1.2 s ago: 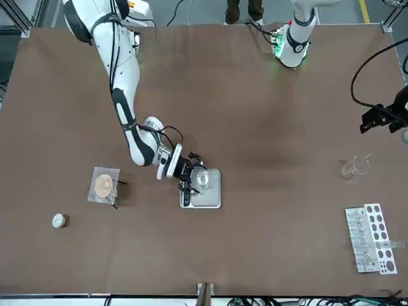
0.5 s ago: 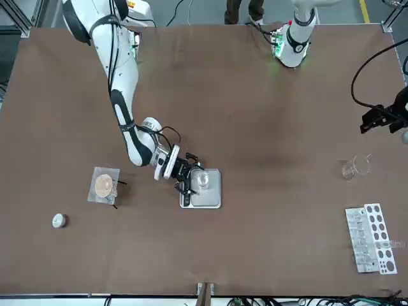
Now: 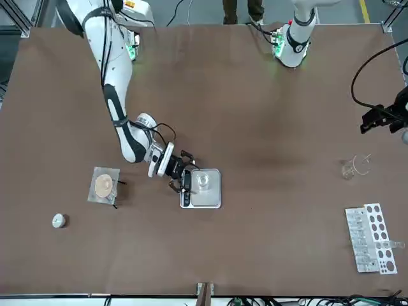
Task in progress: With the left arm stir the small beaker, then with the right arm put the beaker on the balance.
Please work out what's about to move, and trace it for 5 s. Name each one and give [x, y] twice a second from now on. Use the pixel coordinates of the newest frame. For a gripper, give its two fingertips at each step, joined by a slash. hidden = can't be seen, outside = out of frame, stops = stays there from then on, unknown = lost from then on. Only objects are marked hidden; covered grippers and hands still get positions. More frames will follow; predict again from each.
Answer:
left gripper: [200, 168]/[191, 191] [194, 163]/[184, 187] [189, 160]/[178, 185] [184, 161]/[171, 186] [178, 163]/[163, 185] [173, 168]/[154, 182] [162, 165]/[139, 169] [143, 157]/[117, 158] [115, 150]/[89, 148] [65, 128]/[37, 125] [52, 117]/[25, 112]

